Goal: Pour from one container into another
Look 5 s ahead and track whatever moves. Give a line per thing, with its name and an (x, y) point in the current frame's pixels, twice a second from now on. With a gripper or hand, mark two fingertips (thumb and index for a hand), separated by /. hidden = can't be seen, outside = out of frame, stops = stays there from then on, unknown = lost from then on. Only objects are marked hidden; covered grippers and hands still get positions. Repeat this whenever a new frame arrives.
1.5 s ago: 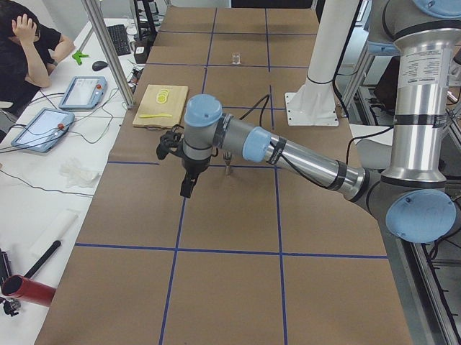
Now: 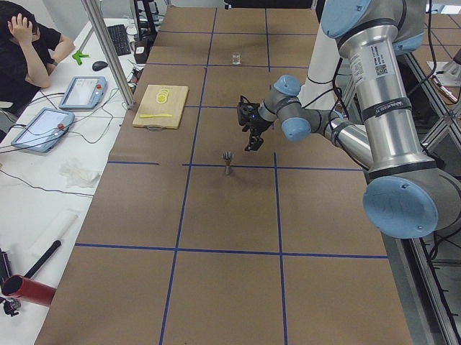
steel jigger: (228, 163) (228, 163) (228, 163) (228, 163) (228, 163) (227, 162) (226, 159) (225, 155) (222, 142) (220, 132) (218, 122)
human hand on the left: (9, 23)/(14, 17) (8, 23)/(13, 17) (7, 23)/(12, 17) (11, 25)/(14, 18) (14, 26)/(16, 19) (18, 27)/(19, 21) (22, 29)/(21, 23) (26, 30)/(23, 25) (23, 29)/(20, 24) (21, 31)/(18, 25) (19, 32)/(17, 26)
robot's left gripper: (247, 151)/(244, 133) (256, 161)/(251, 146) (246, 167)/(240, 152) (238, 170)/(233, 156) (233, 171)/(229, 158) (229, 172)/(225, 159) (225, 170)/(222, 160) (221, 164)/(220, 160) (217, 146)/(216, 143) (213, 137)/(213, 134) (214, 127)/(214, 124)
robot's right gripper: (226, 10)/(229, 5) (229, 14)/(231, 9) (231, 15)/(234, 10) (234, 17)/(236, 12) (236, 20)/(239, 15) (239, 23)/(241, 17) (239, 24)/(242, 18) (240, 24)/(242, 18) (242, 31)/(244, 25) (244, 37)/(245, 30) (242, 46)/(243, 39)

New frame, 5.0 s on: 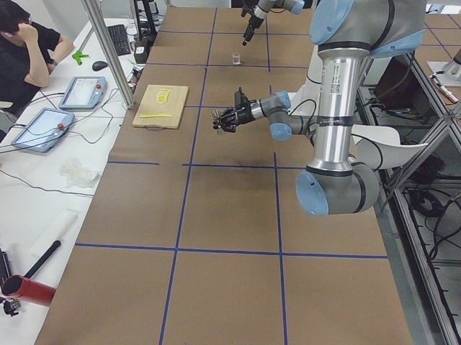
human hand on the left: (19, 32)/(17, 26) (15, 33)/(16, 23) (11, 34)/(14, 21) (8, 37)/(9, 28) (6, 35)/(6, 24) (3, 33)/(2, 20) (3, 32)/(2, 19) (6, 33)/(6, 21) (9, 33)/(9, 23) (9, 35)/(8, 25) (6, 36)/(4, 27)
robot's right gripper: (242, 45)/(243, 38) (242, 52)/(242, 44) (243, 55)/(242, 47) (242, 61)/(240, 53) (241, 62)/(239, 54) (237, 63)/(236, 54) (235, 63)/(233, 55) (233, 63)/(232, 55) (233, 63)/(232, 57) (231, 61)/(230, 57) (226, 57)/(225, 53)

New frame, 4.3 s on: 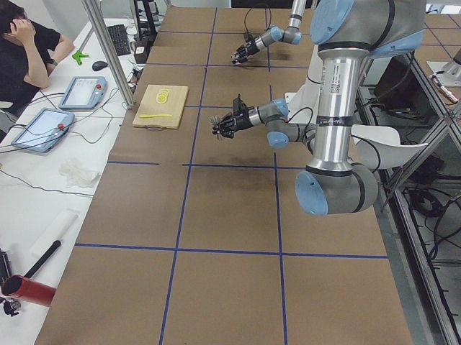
steel jigger: (217, 128) (217, 126) (221, 109) (225, 94) (229, 86) (234, 84) (233, 81) (232, 79) stops
small clear glass: (236, 58) (231, 54) (224, 54) (219, 55) (217, 57) (218, 56) (219, 56) stops
human hand on the left: (10, 34)/(11, 24) (7, 36)/(4, 26) (6, 37)/(4, 27) (5, 35)/(3, 26) (3, 34)/(1, 26) (2, 35)/(0, 26) (15, 32)/(14, 26) (19, 32)/(17, 25) (14, 33)/(12, 25) (9, 34)/(6, 25) (8, 34)/(6, 26)
robot's left gripper: (213, 133)/(213, 129) (213, 131)/(213, 128) (215, 118)/(216, 115) (220, 98)/(222, 95) (227, 90)/(228, 87) (232, 87)/(234, 85) (229, 86)/(231, 83) (228, 83)/(230, 81) stops
robot's right gripper: (231, 62)/(231, 58) (228, 59)/(227, 55) (223, 56)/(222, 51) (216, 60)/(213, 55) (215, 62)/(211, 57) (216, 61)/(212, 56) (217, 61)/(212, 56) (218, 63)/(213, 57) stops

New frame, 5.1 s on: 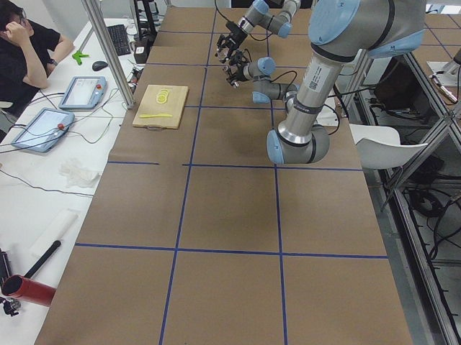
human hand on the left: (8, 34)/(7, 27) (12, 31)/(14, 23) (24, 31)/(26, 24) (37, 31)/(38, 25) (44, 31)/(45, 25) outside outside outside outside outside outside
human hand on the right: outside outside outside outside outside outside (42, 75)/(43, 81) (45, 67)/(52, 70) (42, 61)/(51, 60) (37, 62)/(46, 60) (37, 62)/(48, 60)

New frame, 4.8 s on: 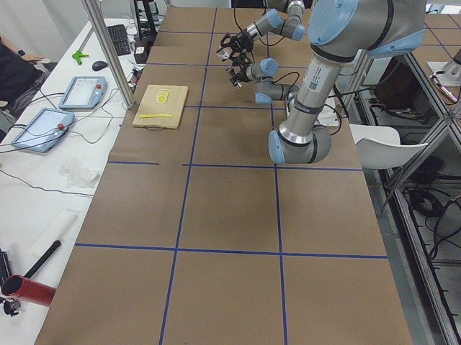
steel jigger: (235, 78) (235, 78) (235, 78) (234, 77) (234, 76) (233, 75) (233, 74) (229, 78) (222, 92) (214, 106) (209, 122)
small clear glass: (225, 54) (225, 53) (226, 53) (226, 51) (227, 49) (225, 46) (224, 42) stops
robot's left gripper: (231, 80)/(233, 78) (231, 80)/(233, 78) (231, 80)/(233, 78) (231, 80)/(233, 78) (231, 80)/(233, 77) (230, 78)/(232, 76) (230, 77)/(232, 75) (228, 76)/(231, 73) (218, 87)/(219, 84) (207, 107)/(208, 103) (203, 125)/(203, 121)
robot's right gripper: (220, 59)/(215, 52) (221, 59)/(216, 51) (222, 59)/(217, 51) (223, 59)/(217, 51) (222, 57)/(217, 48) (222, 53)/(218, 45) (219, 47)/(216, 41) (219, 44)/(218, 39) stops

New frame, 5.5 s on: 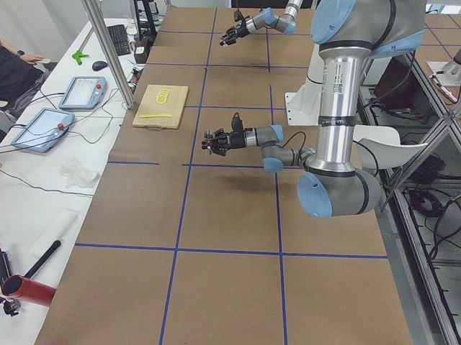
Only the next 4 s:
steel jigger: (209, 142) (211, 151) (213, 160) (213, 161) (214, 162) (216, 163) stops
robot's left gripper: (202, 145)/(202, 141) (203, 155)/(203, 152) (207, 164)/(207, 160) (209, 167)/(209, 163) (210, 167)/(210, 163) (210, 167)/(210, 163) (211, 169)/(211, 162) (212, 171)/(212, 160) (218, 173)/(220, 159)

